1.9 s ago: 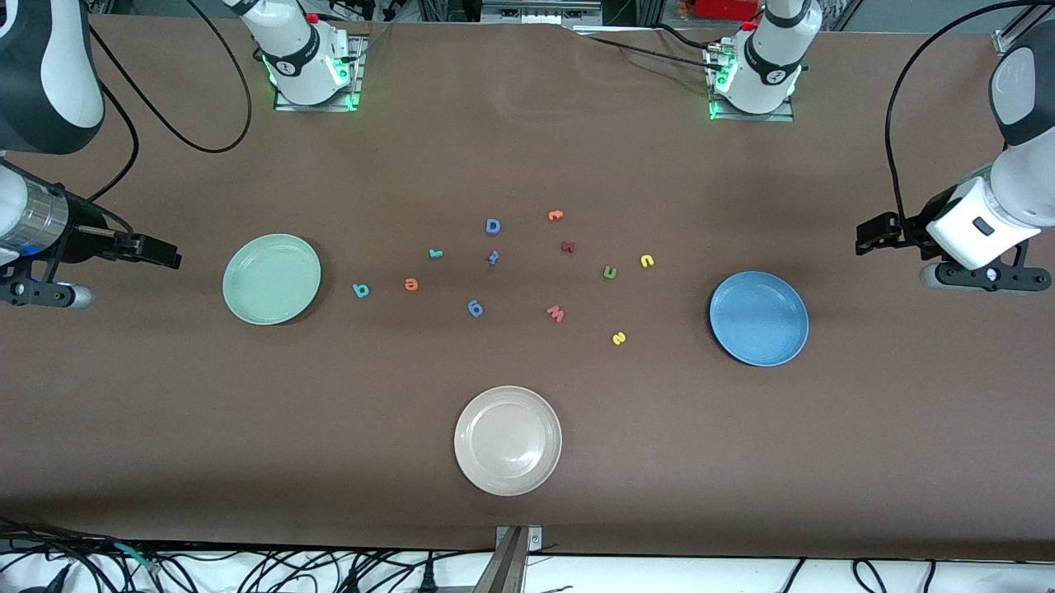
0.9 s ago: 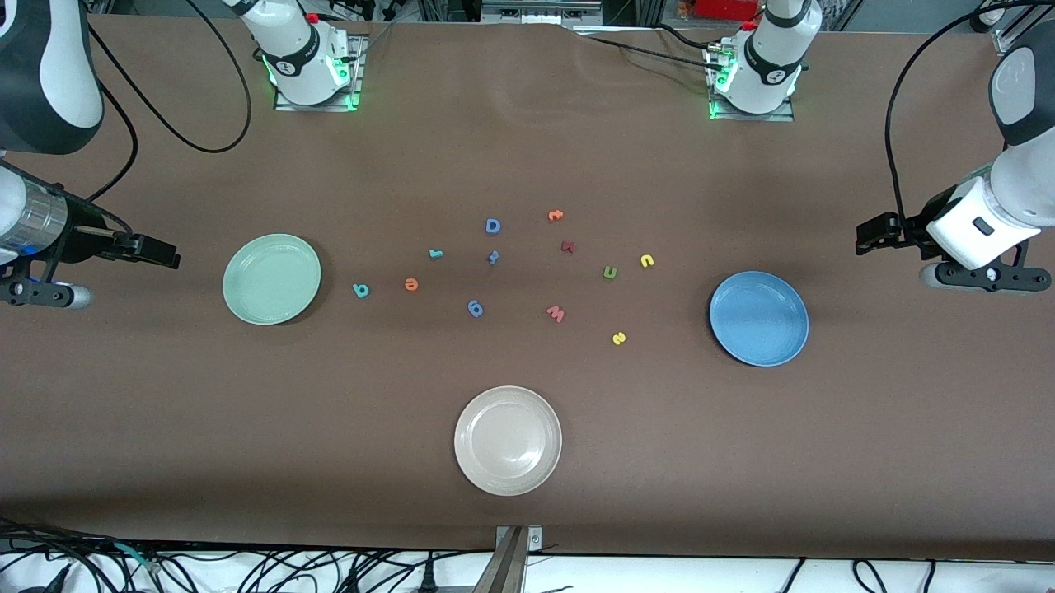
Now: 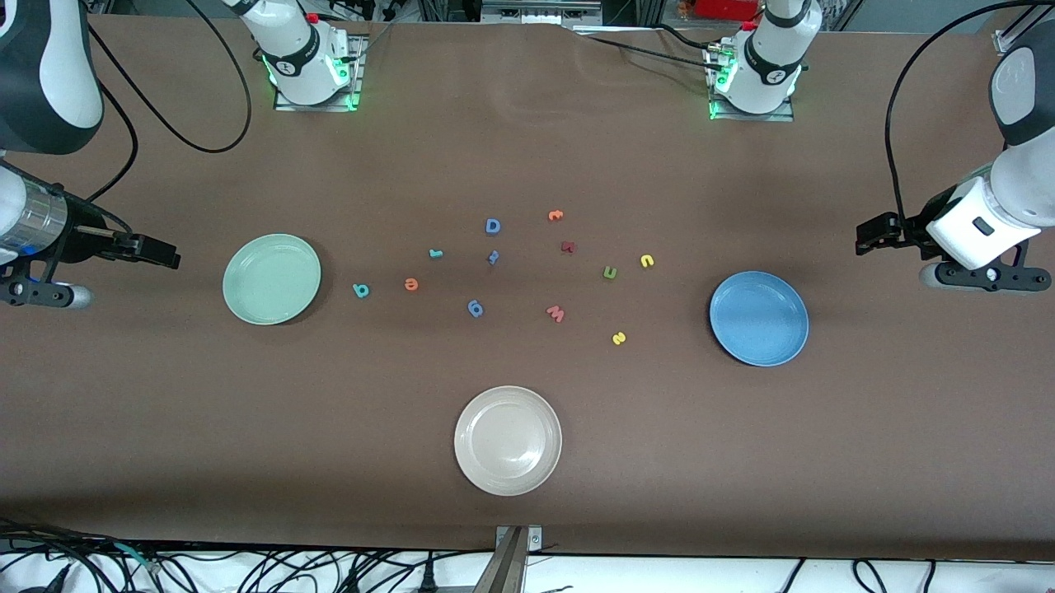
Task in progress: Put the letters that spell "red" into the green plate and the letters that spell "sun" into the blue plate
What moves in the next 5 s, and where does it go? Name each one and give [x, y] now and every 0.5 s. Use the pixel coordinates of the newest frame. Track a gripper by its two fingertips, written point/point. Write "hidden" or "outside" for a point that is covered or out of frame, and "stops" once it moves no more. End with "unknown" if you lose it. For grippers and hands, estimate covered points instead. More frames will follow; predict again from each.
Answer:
robot's left gripper: [858, 249]/[918, 254] [858, 249]/[918, 254] [858, 249]/[918, 254] [858, 249]/[917, 254] [838, 266]/[887, 268] [782, 263]/[832, 266] [690, 264]/[739, 264] [639, 256]/[683, 253] [632, 262]/[674, 258] [626, 264]/[667, 261] [626, 264]/[665, 261]
robot's right gripper: [120, 255]/[176, 263] [121, 255]/[178, 263] [163, 253]/[216, 261] [244, 264]/[291, 267] [297, 256]/[340, 255] [313, 267]/[354, 256] [329, 273]/[368, 257] [345, 288]/[380, 269] [350, 290]/[375, 276] [349, 295]/[374, 281] [355, 295]/[367, 288]

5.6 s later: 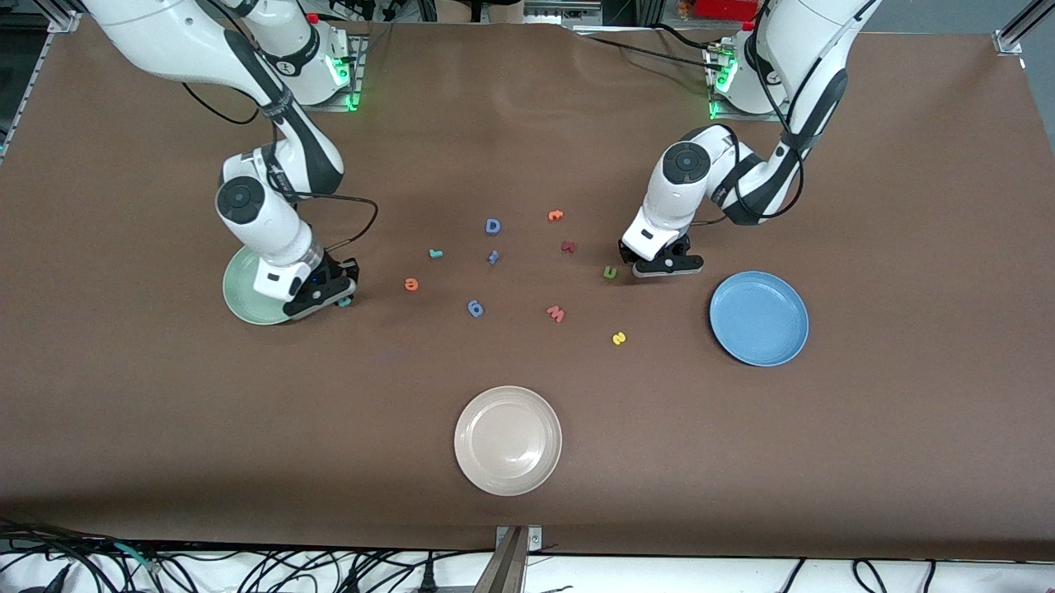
teal letter d: [345, 300] [310, 300] hidden hidden hidden hidden hidden hidden hidden [265, 260] [265, 260]
robot's left gripper: [632, 265]/[655, 264] [636, 266]/[649, 265] [637, 266]/[648, 265] [667, 287]/[679, 285] [734, 308]/[747, 308] [734, 312]/[758, 314] [692, 315]/[737, 318] [626, 326]/[669, 320] [600, 334]/[642, 328] [602, 337]/[643, 331] [605, 335]/[623, 331]
robot's right gripper: [339, 301]/[351, 295] [282, 299]/[296, 294] [263, 270]/[276, 270] [255, 261]/[268, 261] [253, 259]/[275, 260] [269, 263]/[310, 269] [326, 266]/[367, 276] [365, 269]/[403, 284] [381, 274]/[417, 290] [395, 274]/[430, 290] [407, 283]/[423, 290]

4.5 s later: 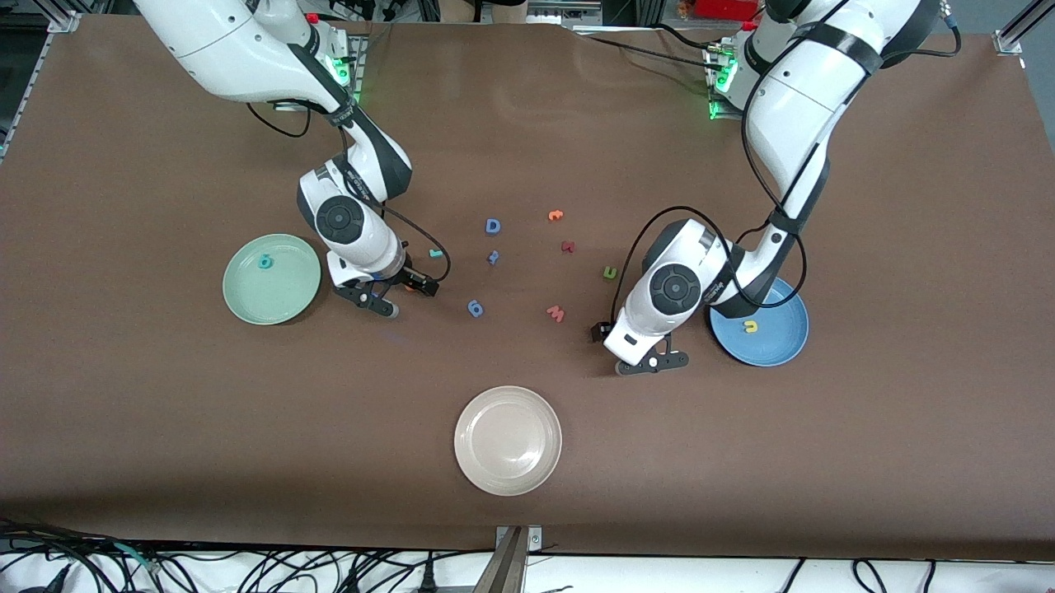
robot's left gripper: [602, 336]/[644, 331] [604, 335]/[624, 331] [609, 335]/[621, 333] [631, 342]/[644, 340] [696, 333]/[710, 332] [743, 318]/[759, 319] [723, 316]/[767, 320] [683, 304]/[729, 310] [612, 288]/[656, 288] [602, 285]/[646, 287] [591, 274]/[632, 275]
robot's right gripper: [395, 274]/[430, 290] [406, 282]/[423, 290] [405, 284]/[417, 289] [342, 278]/[356, 282] [286, 269]/[301, 271] [274, 265]/[288, 266] [280, 262]/[293, 264] [263, 260]/[302, 266] [313, 247]/[354, 260] [372, 246]/[407, 266] [409, 249]/[439, 271]

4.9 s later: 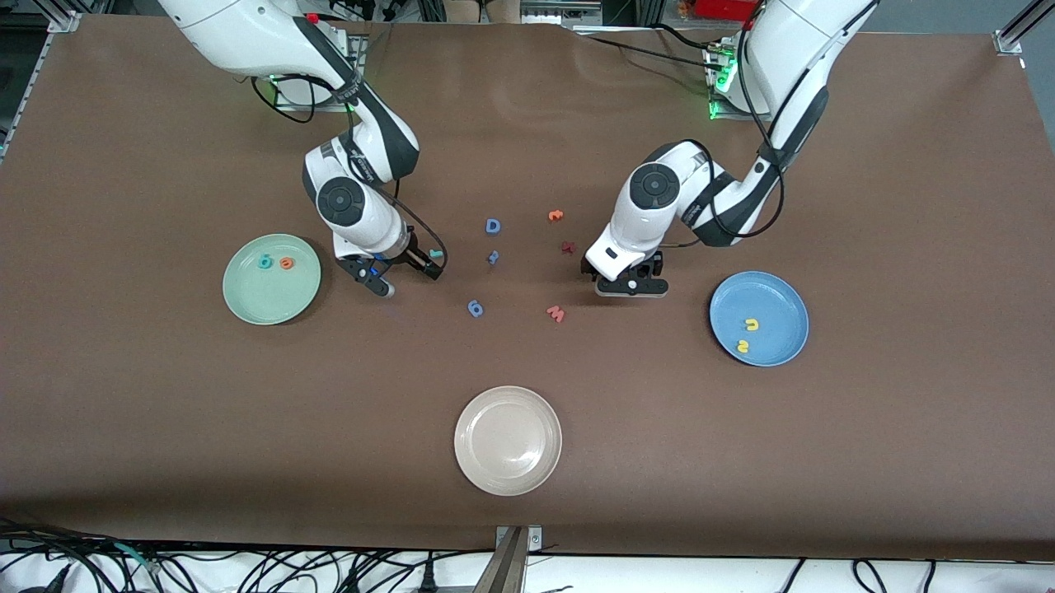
teal letter r: [435, 254] hidden hidden hidden hidden hidden [356, 265] hidden hidden [272, 273] [272, 273]
robot's left gripper: [594, 276]/[635, 278] [590, 273]/[631, 274] [588, 272]/[627, 272] [589, 271]/[613, 271] [594, 272]/[607, 272] [597, 275]/[608, 274] [657, 294]/[670, 293] [730, 305]/[743, 307] [745, 313]/[771, 315] [792, 319]/[841, 318] [855, 297]/[910, 292]
robot's right gripper: [404, 248]/[434, 270] [422, 246]/[452, 268] [432, 251]/[449, 263] [438, 256]/[445, 261] [438, 257]/[444, 261] [415, 258]/[422, 263] [328, 271]/[336, 275] [263, 274]/[272, 276] [268, 278]/[276, 279] [267, 278]/[279, 280] [235, 275]/[276, 283]

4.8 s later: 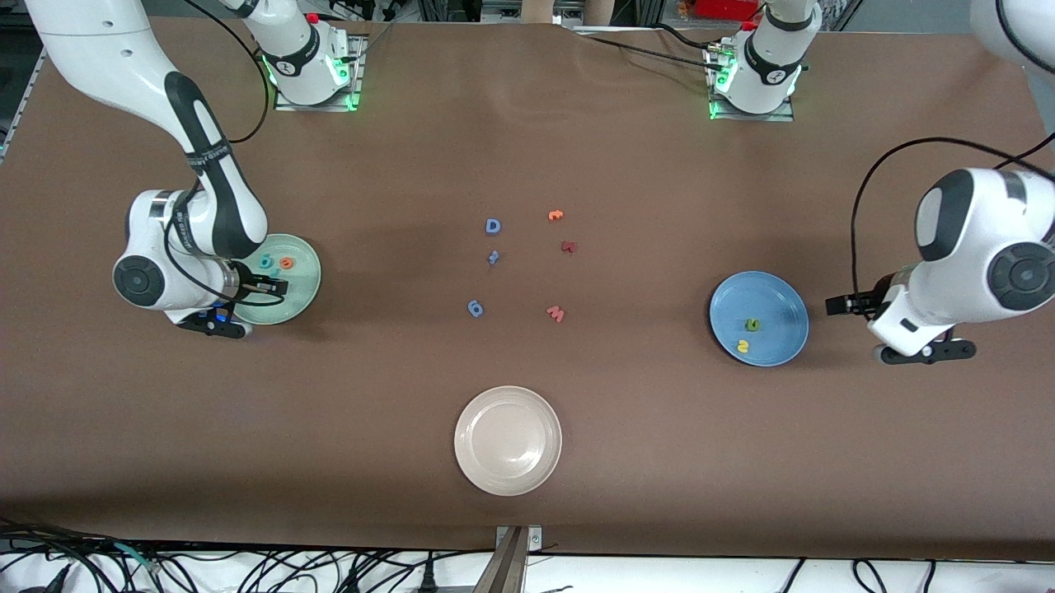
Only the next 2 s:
robot's left gripper: [833, 307]/[885, 302] [880, 291]/[937, 285] [900, 260]/[961, 266] [901, 269]/[965, 275] [878, 232]/[943, 236]
robot's right gripper: [252, 278]/[283, 284] [203, 269]/[249, 278] [141, 254]/[196, 265] [101, 243]/[160, 255] [79, 234]/[143, 244]

